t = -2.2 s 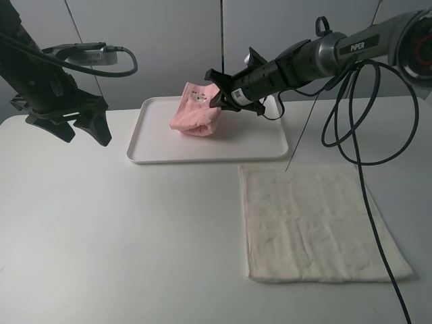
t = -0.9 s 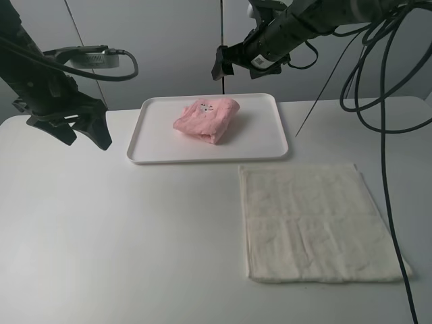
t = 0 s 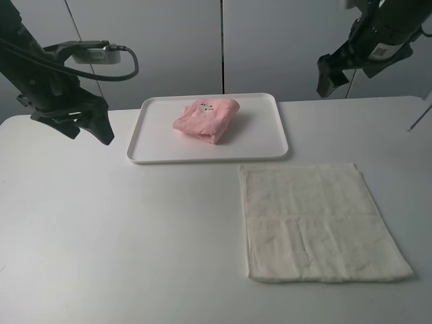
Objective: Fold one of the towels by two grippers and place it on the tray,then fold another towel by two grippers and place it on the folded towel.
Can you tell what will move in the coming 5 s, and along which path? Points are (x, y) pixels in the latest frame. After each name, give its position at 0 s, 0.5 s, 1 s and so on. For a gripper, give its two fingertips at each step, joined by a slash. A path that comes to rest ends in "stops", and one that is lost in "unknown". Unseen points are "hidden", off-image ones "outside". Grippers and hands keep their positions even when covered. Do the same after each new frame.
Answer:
left gripper: (74, 138)/(108, 144) (128, 154)/(144, 167) (160, 186)/(177, 197) (193, 219)/(209, 228) (233, 273)/(235, 290) (241, 294)/(239, 314) (248, 293)/(246, 313) (253, 299)/(251, 315) (254, 313)/(253, 321) (256, 316)/(254, 323) (258, 316)/(256, 323)
right gripper: (322, 97)/(369, 77) (373, 176)/(401, 164) (377, 216)/(397, 200) (383, 255)/(394, 235) (411, 265)/(421, 245) (417, 279)/(425, 256) (420, 296)/(427, 266) (421, 304)/(428, 271) (419, 302)/(427, 270) (419, 308)/(424, 273) (415, 309)/(418, 273)

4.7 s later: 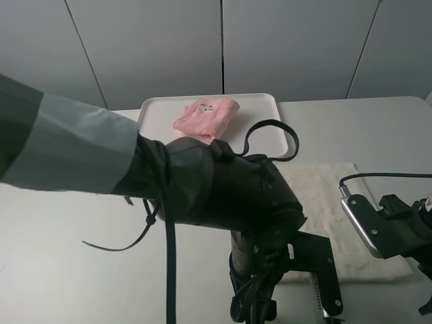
left gripper: (258, 316)/(255, 323) (258, 316)/(256, 323) (259, 316)/(256, 323) (259, 316)/(256, 323) (259, 316)/(256, 323) (259, 315)/(256, 323) (259, 314)/(256, 323) (260, 315)/(257, 323) (263, 319)/(261, 323) (264, 320)/(262, 323) (268, 323)/(268, 323)
right gripper: (419, 311)/(423, 275) (412, 308)/(415, 271) (426, 319)/(423, 278) (417, 319)/(416, 277) (412, 318)/(411, 276) (404, 303)/(404, 273) (395, 283)/(395, 270) (389, 271)/(389, 267) stops

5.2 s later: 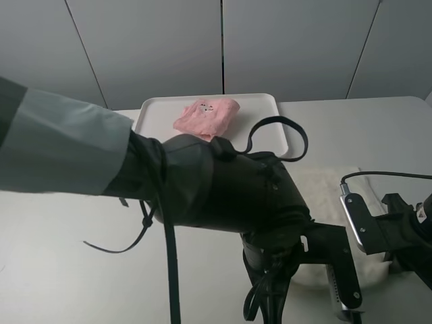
cream towel: (321, 227) (323, 224) (323, 215) (323, 206) (323, 197) (327, 192) (328, 190) stops
left gripper: (272, 323)/(273, 323) (282, 317)/(282, 319) (284, 284)/(285, 287) (286, 252)/(288, 254) (289, 220)/(291, 222) (289, 220)/(291, 222) (293, 214)/(295, 216) (294, 196)/(296, 198) (278, 196)/(288, 197) (261, 196)/(279, 196) (245, 185)/(271, 188)
right gripper: (391, 272)/(390, 269) (400, 267)/(399, 264) (393, 255)/(394, 253) (386, 243)/(389, 242) (379, 230)/(383, 232) (377, 218)/(381, 220) (371, 210)/(375, 213) (358, 192)/(361, 194) (359, 176)/(366, 183) (361, 161)/(372, 173) (368, 153)/(388, 161)

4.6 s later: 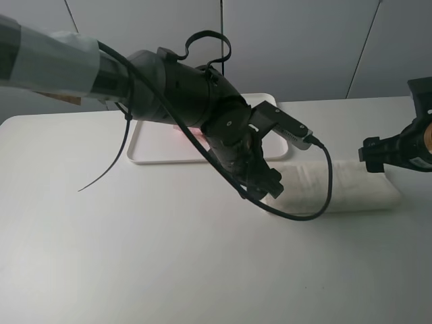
left gripper: (257, 196)/(277, 196) (241, 180)/(268, 185) (225, 164)/(260, 174) (219, 164)/(259, 176) (226, 174)/(266, 183) (232, 170)/(272, 180) (234, 177)/(273, 187) stops
right gripper: (362, 157)/(373, 170) (370, 151)/(393, 157) (379, 146)/(413, 144) (381, 154)/(427, 146) (378, 169)/(430, 157) (377, 169)/(431, 157) (377, 169)/(431, 157) (375, 172)/(429, 161) (369, 184)/(421, 175) (363, 192)/(413, 184) (369, 192)/(398, 187)

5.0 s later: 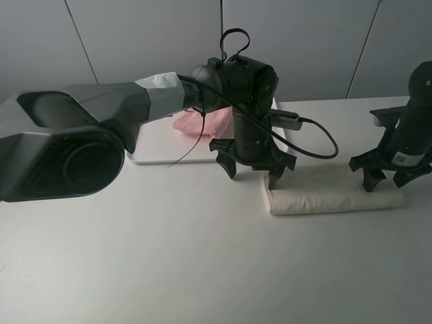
cream towel: (330, 188) (330, 188) (330, 188) (328, 189) (324, 190) (316, 189) (309, 185) (304, 184) (300, 184) (288, 180) (286, 181)
left gripper: (232, 179)/(271, 190) (232, 179)/(271, 190) (232, 179)/(271, 190) (233, 179)/(270, 190) (231, 178)/(269, 190) (231, 178)/(269, 190) (232, 179)/(270, 190) (233, 179)/(271, 190) (235, 178)/(273, 188) (237, 156)/(277, 160) (235, 113)/(277, 109)
right gripper: (369, 192)/(398, 187) (369, 192)/(394, 186) (369, 191)/(386, 186) (371, 191)/(377, 188) (367, 190)/(373, 186) (345, 177)/(351, 174) (324, 160)/(330, 160) (312, 156)/(317, 157) (305, 159)/(311, 161) (303, 155)/(308, 157) (300, 151)/(306, 155)

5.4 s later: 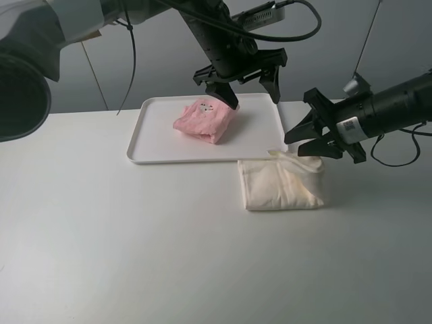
right gripper: (285, 142)/(298, 154) (272, 136)/(285, 150) (297, 129)/(314, 143) (322, 122)/(343, 137) (329, 138)/(353, 148) (331, 160)/(358, 164) (319, 181)/(343, 182) (300, 179)/(326, 183) (295, 174)/(321, 180) (294, 178)/(314, 182) (294, 183)/(307, 183)

